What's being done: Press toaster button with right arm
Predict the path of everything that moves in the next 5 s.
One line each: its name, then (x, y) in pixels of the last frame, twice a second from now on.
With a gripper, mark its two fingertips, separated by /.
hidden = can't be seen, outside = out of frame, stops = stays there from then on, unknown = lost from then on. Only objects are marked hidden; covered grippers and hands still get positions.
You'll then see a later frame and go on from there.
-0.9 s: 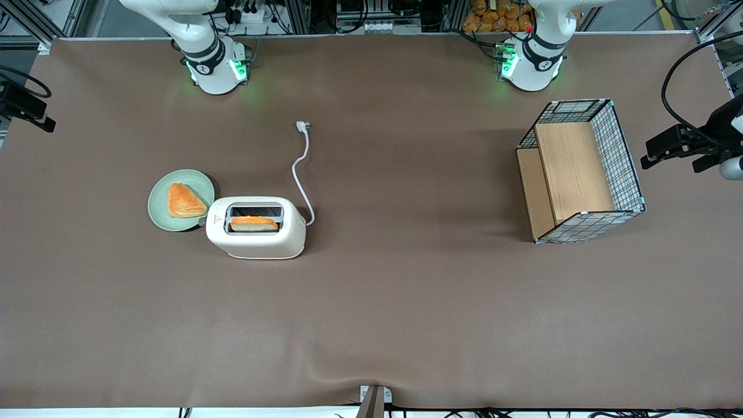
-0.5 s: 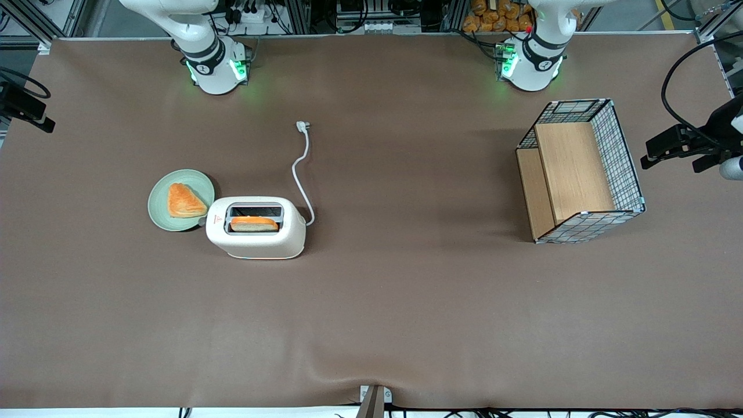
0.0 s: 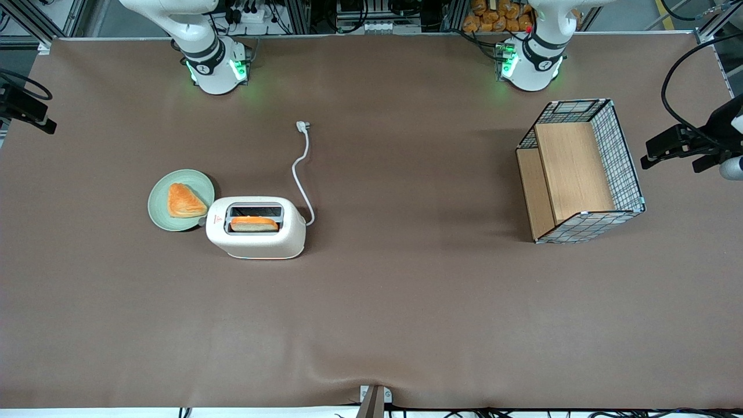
gripper: (4, 128)/(54, 130) (13, 127)/(62, 128) (44, 132)/(92, 130) (104, 147)/(130, 143) (151, 176)/(160, 174) (173, 196)/(174, 196) (183, 212)/(183, 212) (197, 217)/(198, 217) (199, 218)/(199, 218) (203, 218)/(203, 218) (205, 220)/(206, 220)

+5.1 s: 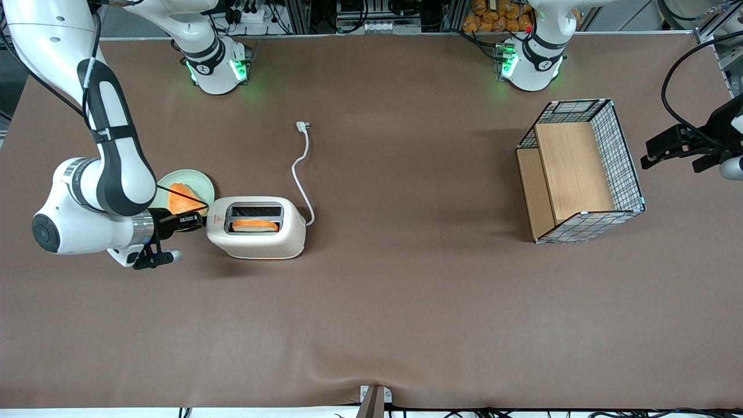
gripper: (205, 220)/(206, 220) (208, 221)/(208, 221) (209, 222)/(210, 222) (211, 223)/(212, 223) (211, 224)/(211, 224) (212, 224)/(212, 224) (208, 226)/(209, 226) (173, 241)/(193, 234) (115, 238)/(149, 227) (47, 180)/(91, 172) (10, 126)/(56, 125)

